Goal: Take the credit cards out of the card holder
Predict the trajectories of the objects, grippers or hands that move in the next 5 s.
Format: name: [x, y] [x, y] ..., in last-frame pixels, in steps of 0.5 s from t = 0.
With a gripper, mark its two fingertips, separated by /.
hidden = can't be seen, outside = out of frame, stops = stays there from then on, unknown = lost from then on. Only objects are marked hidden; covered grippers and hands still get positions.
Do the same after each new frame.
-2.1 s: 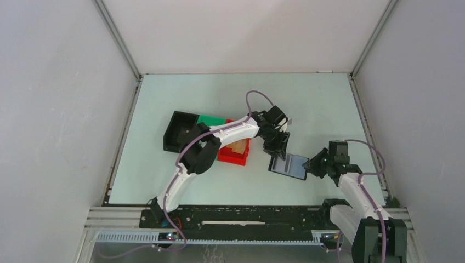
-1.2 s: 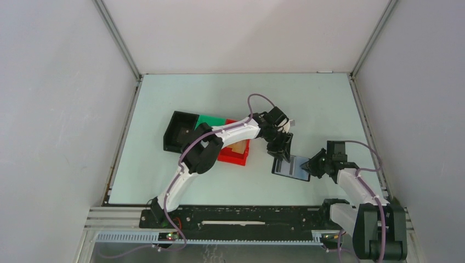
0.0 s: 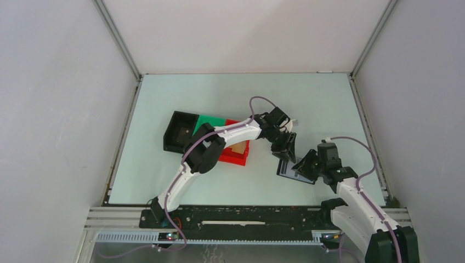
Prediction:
silver credit card: [293, 169] [294, 170] hidden hidden hidden hidden [299, 171] [299, 171] [300, 171] [303, 171] [308, 171]
robot's left gripper: [289, 162]/[295, 162] [290, 162]/[296, 162] [291, 161]/[297, 161] [288, 160]/[294, 160] [289, 160]/[295, 160] [288, 158]/[294, 158] [284, 151]/[290, 151] [277, 155]/[284, 155] [275, 160]/[281, 161] stops
robot's right gripper: [293, 168]/[297, 171] [286, 167]/[296, 169] [287, 167]/[299, 169] [286, 168]/[297, 170] [286, 168]/[289, 168] [286, 168]/[286, 168] [293, 169]/[300, 170] [287, 166]/[300, 170] [287, 168]/[301, 172] [292, 168]/[303, 172] [299, 168]/[305, 171]

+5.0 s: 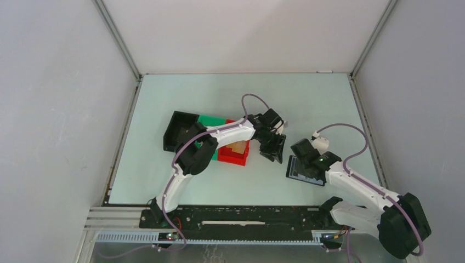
black card holder: [306, 171] [314, 172] [322, 174] [327, 175] [327, 175] [327, 175] [327, 175] [327, 175] [326, 175] [324, 175] [314, 177]
silver credit card: [308, 171] hidden hidden hidden hidden hidden hidden [336, 175] [335, 175] [333, 175] [321, 181]
robot's left gripper: [275, 161]/[281, 162] [275, 160]/[282, 161] [293, 157]/[299, 159] [308, 171]/[314, 171] [315, 168]/[320, 166] [313, 170]/[318, 167] [311, 169]/[316, 166] [310, 170]/[315, 167] [297, 150]/[303, 149] [281, 126]/[287, 125] [277, 130]/[283, 130]
robot's right gripper: [300, 168]/[305, 171] [311, 172]/[314, 173] [322, 176]/[324, 178] [325, 176]/[327, 179] [325, 176]/[327, 179] [325, 176]/[328, 179] [335, 177]/[338, 182] [345, 174]/[349, 184] [317, 163]/[325, 174] [304, 158]/[311, 168] [311, 159]/[319, 170]

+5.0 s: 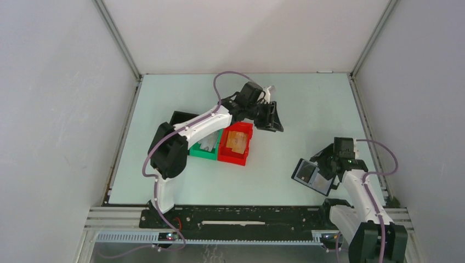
black card holder: [313, 177] [303, 173] [289, 167] stops
silver credit card: [320, 181] [311, 177] [296, 170] [296, 170] [295, 169] [295, 169] [294, 169] stops
robot's left gripper: [277, 130]/[283, 130] [276, 130]/[282, 130] [269, 129]/[275, 129] [284, 160]/[290, 159] [287, 164]/[292, 163] [289, 165]/[293, 165] [288, 167]/[292, 166] stops
robot's right gripper: [311, 160]/[319, 171] [293, 162]/[301, 171] [293, 147]/[301, 155] [304, 165]/[308, 169] [304, 169]/[305, 171] [305, 166]/[306, 167] [303, 169]/[304, 170] [301, 169]/[301, 169] stops

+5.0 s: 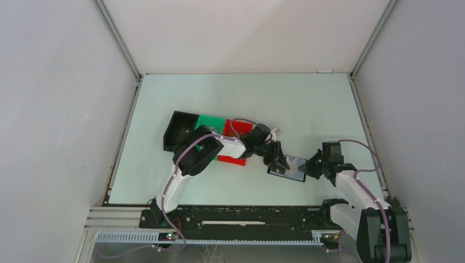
silver credit card: [291, 167] [291, 167] [290, 167] [289, 166] [287, 166] [283, 165] [278, 164] [265, 150] [241, 128] [220, 130] [210, 136]
robot's left gripper: [287, 169]/[289, 168] [287, 167]/[288, 167] [287, 167]/[287, 167] [286, 168]/[286, 168] [285, 166]/[285, 166] [282, 166]/[282, 166] [272, 163]/[272, 163] [272, 157]/[272, 157] [239, 131]/[239, 131] [202, 129]/[202, 129] [204, 138]/[205, 138]

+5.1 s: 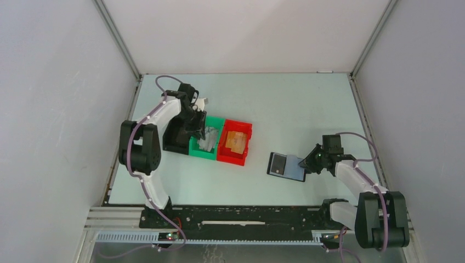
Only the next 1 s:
robot's left gripper: [201, 139]/[204, 139] [182, 105]/[189, 105] [173, 111]/[181, 111]
robot's right gripper: [300, 163]/[301, 165] [313, 129]/[323, 136] [314, 112]/[332, 119]

